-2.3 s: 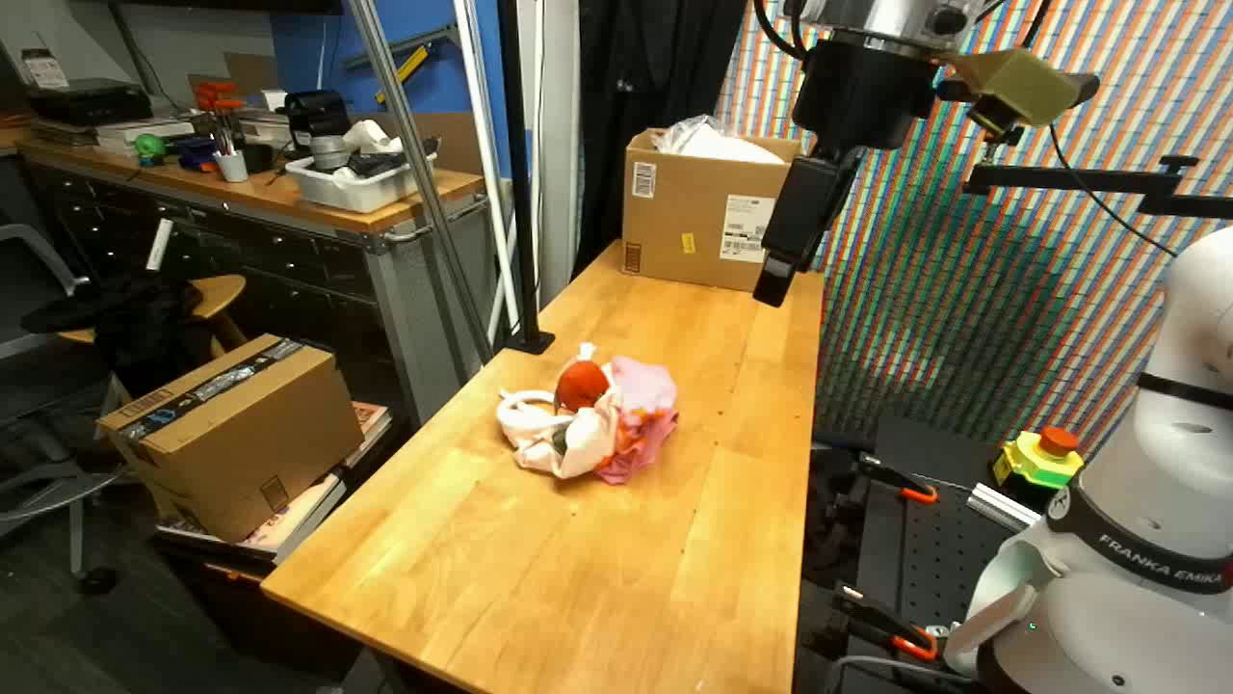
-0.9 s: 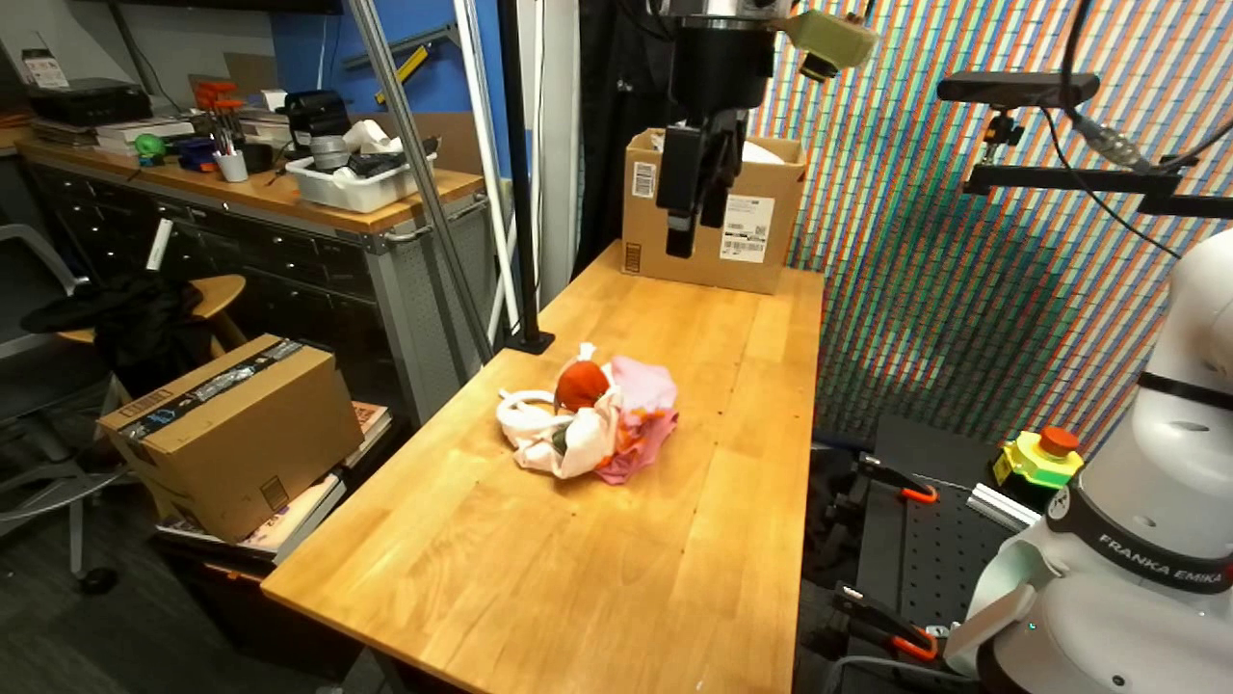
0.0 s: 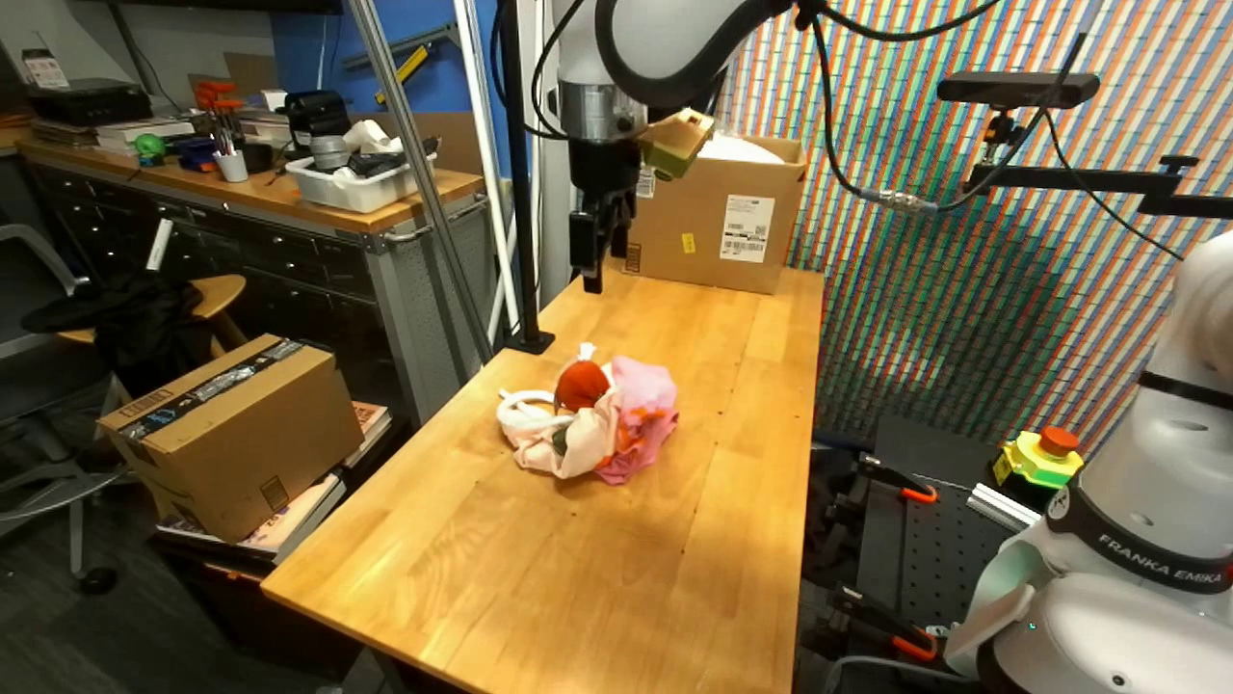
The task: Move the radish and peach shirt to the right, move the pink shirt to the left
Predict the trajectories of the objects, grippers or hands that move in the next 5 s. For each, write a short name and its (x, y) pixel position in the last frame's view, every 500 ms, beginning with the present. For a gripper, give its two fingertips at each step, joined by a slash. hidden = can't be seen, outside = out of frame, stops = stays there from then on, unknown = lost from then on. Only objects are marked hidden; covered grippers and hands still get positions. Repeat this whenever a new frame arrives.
red plush radish with green leaves: (578, 397) (578, 397) (578, 397) (578, 397) (578, 397) (578, 397) (578, 397) (579, 399) (580, 401) (579, 383) (593, 314)
gripper: (618, 255)/(595, 289) (607, 302)/(581, 334) (593, 335)/(565, 365) (588, 352)/(560, 383) (587, 358)/(558, 388) (590, 363)/(560, 394) (597, 369)/(568, 401) (593, 376)/(570, 400) (588, 389)/(580, 397) (582, 366)/(577, 372) (579, 277)/(573, 283)

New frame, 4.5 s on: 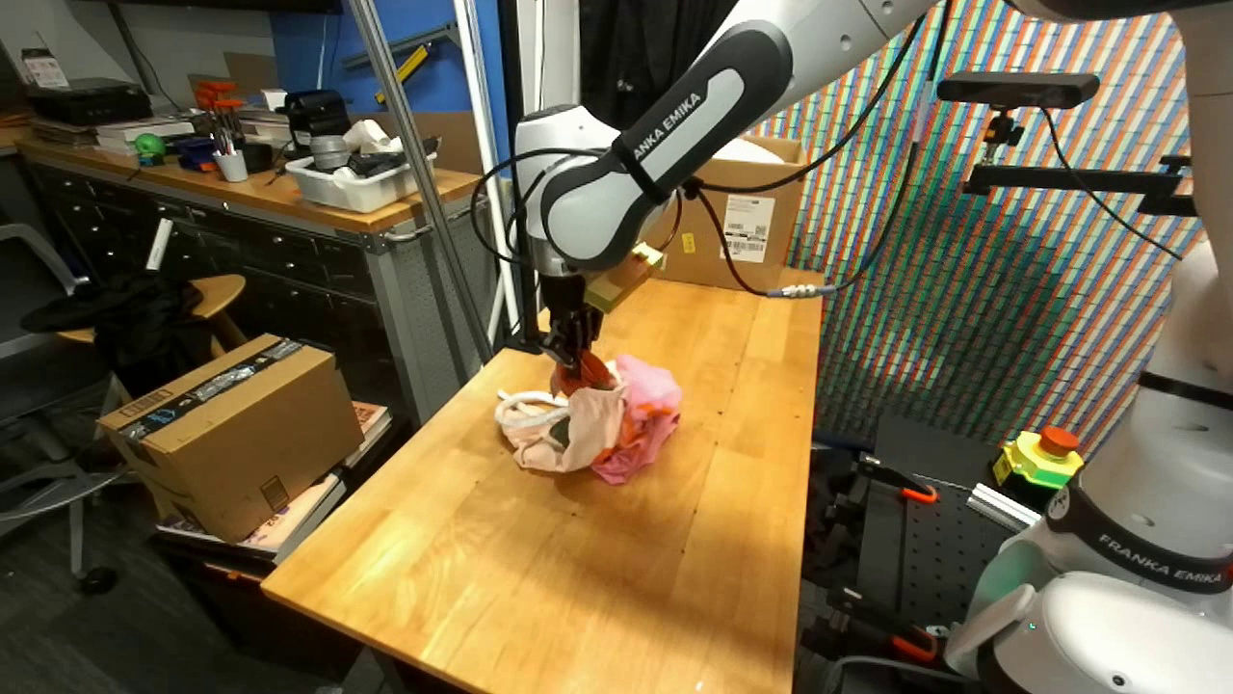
red plush radish with green leaves: (578, 387) (592, 319) (602, 262) (645, 233) (694, 208) (736, 209) (761, 224) (747, 222) (740, 314) (723, 301) (708, 298)
gripper: (582, 371)/(577, 376) (579, 283)/(573, 289) (589, 216)/(582, 221) (629, 190)/(622, 194) (695, 168)/(688, 170) (749, 173)/(741, 174) (780, 191)/(773, 191) (773, 181)/(763, 179) (789, 189)/(751, 187) (795, 192)/(746, 193) (726, 224)/(675, 234)

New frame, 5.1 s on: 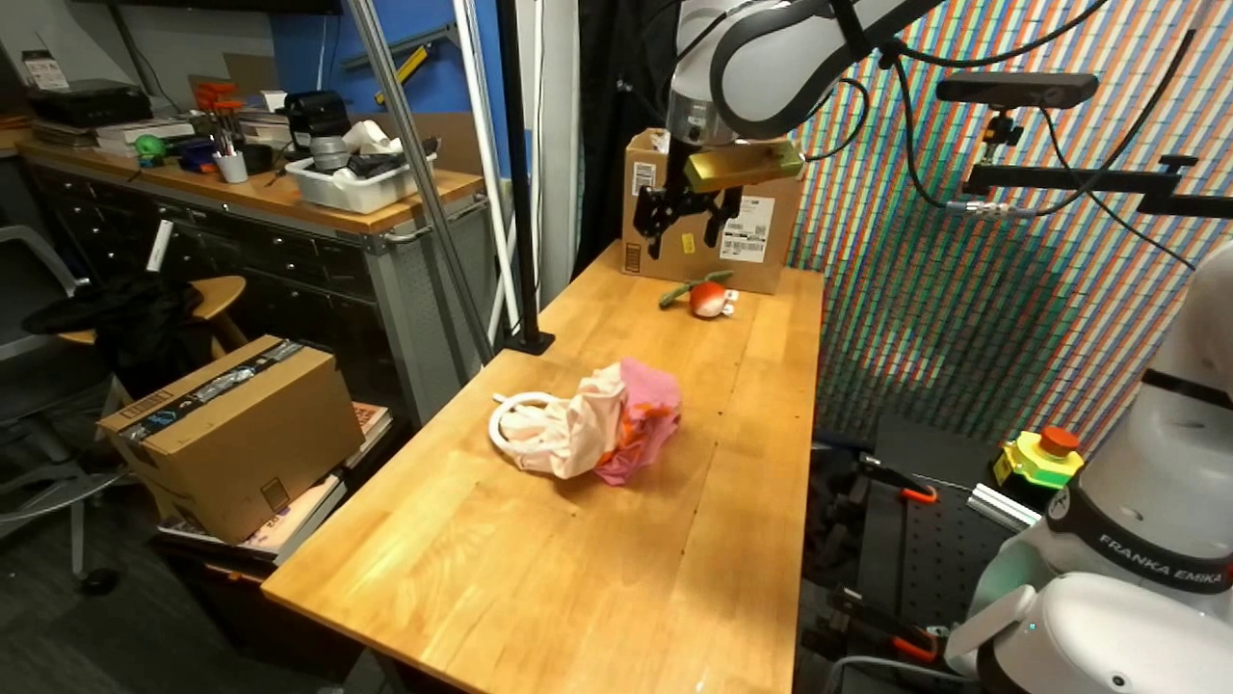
gripper: (707, 242)/(655, 254) (654, 314)/(609, 338) (620, 351)/(595, 385) (598, 368)/(596, 405) (576, 365)/(589, 404) (559, 375)/(570, 415) (574, 401)/(585, 439) (582, 412)/(593, 449) (591, 421)/(597, 444) (594, 432)/(595, 434) (579, 397)/(580, 398)

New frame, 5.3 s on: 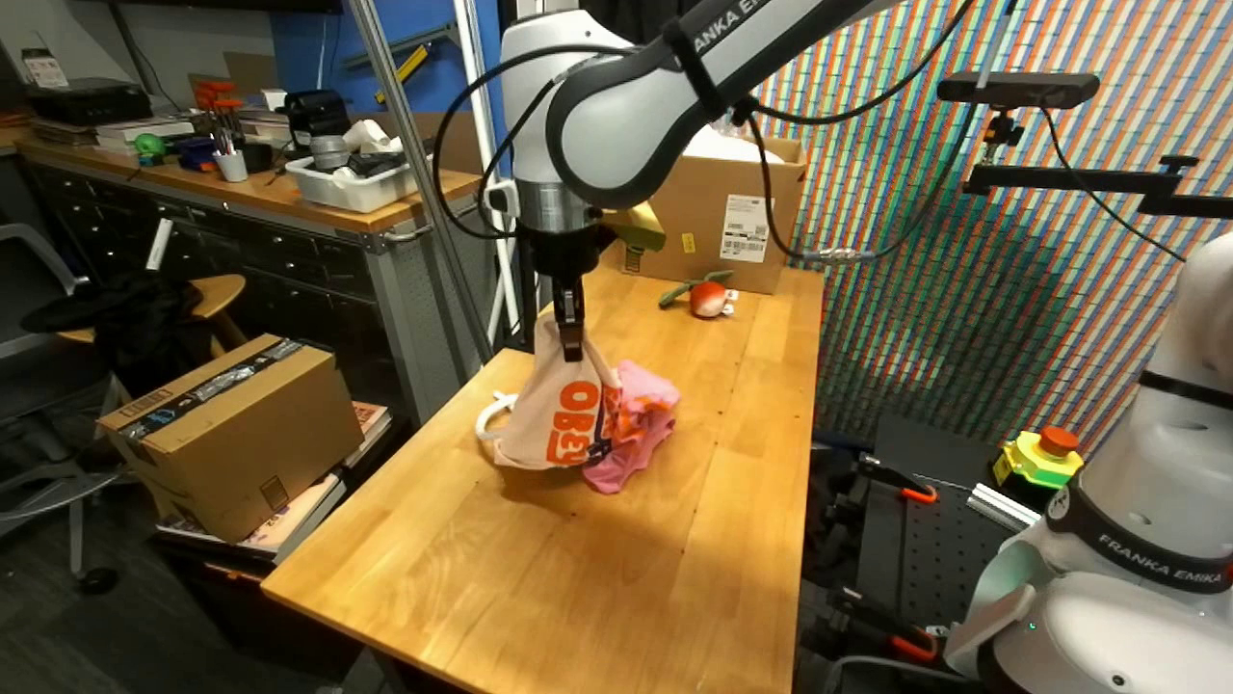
peach printed shirt: (559, 403) (567, 350) (575, 297) (577, 257) (573, 254) (574, 256) (575, 263) (578, 275) (581, 319) stops
gripper: (573, 356)/(574, 358) (575, 271)/(574, 273) (584, 193)/(583, 195) (576, 152)/(575, 153) (571, 149)/(570, 150) (571, 160)/(569, 160) (573, 165)/(571, 166) (573, 173)/(570, 174) (594, 179)/(564, 186) (588, 229)/(540, 241) (618, 309)/(572, 326)

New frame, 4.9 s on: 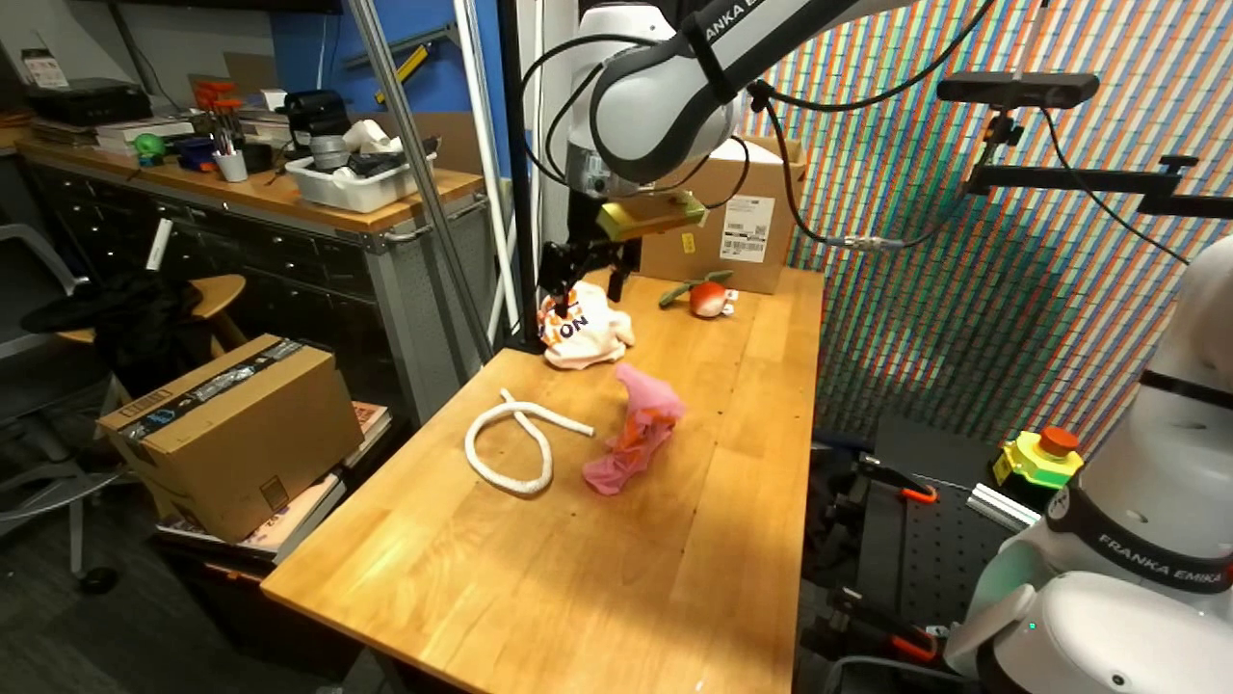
pink shirt with orange print: (636, 430) (636, 430) (636, 431) (636, 432) (636, 433) (635, 434) (634, 435) (632, 439) (632, 451) (647, 472) (685, 523)
gripper: (611, 298)/(564, 314) (653, 357)/(624, 386) (656, 366)/(649, 402) (639, 387)/(640, 427) (647, 403)/(654, 444) (647, 401)/(654, 442) (651, 411)/(653, 448) (648, 421)/(647, 434) (648, 421)/(648, 425) (661, 420)/(661, 424) (698, 460)/(701, 462)

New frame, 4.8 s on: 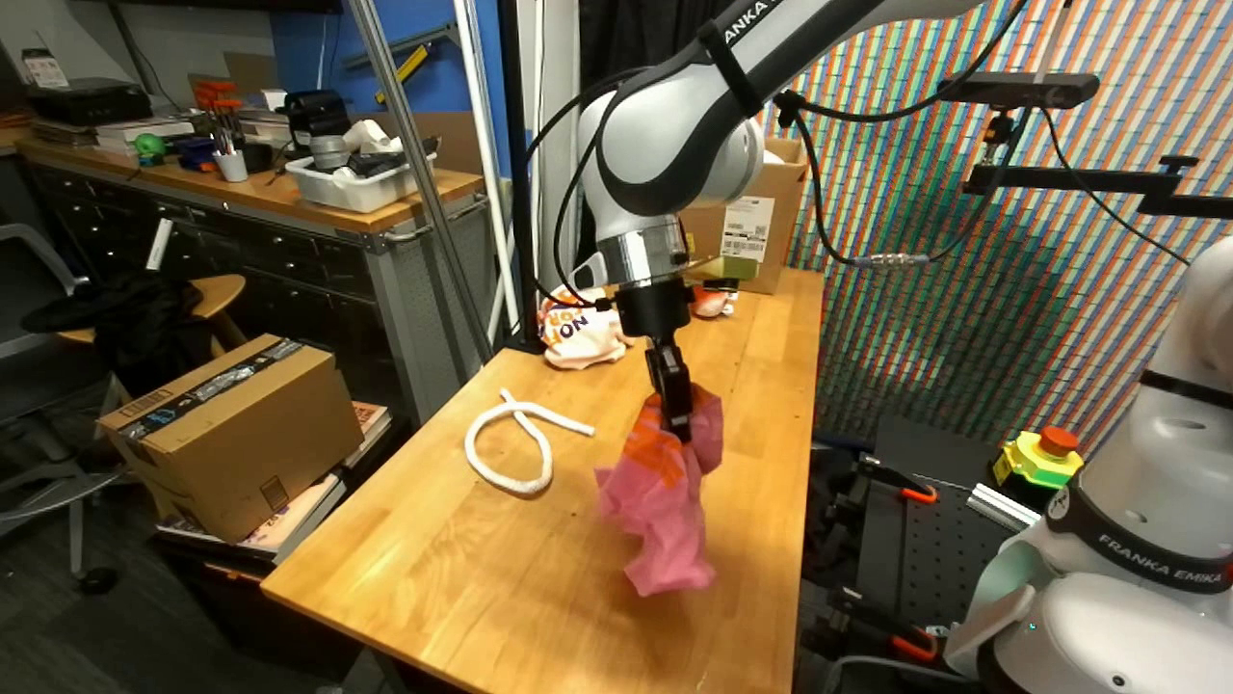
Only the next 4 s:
pink shirt with orange print: (665, 492) (709, 561) (725, 607) (694, 631) (649, 642) stops
gripper: (681, 438)/(683, 441) (726, 497)/(730, 498) (736, 547)/(741, 549) (710, 577)/(719, 581) (681, 555)/(708, 570) (665, 498)/(687, 521) (658, 362)/(660, 381) (702, 278)/(698, 293) (760, 263)/(748, 280)

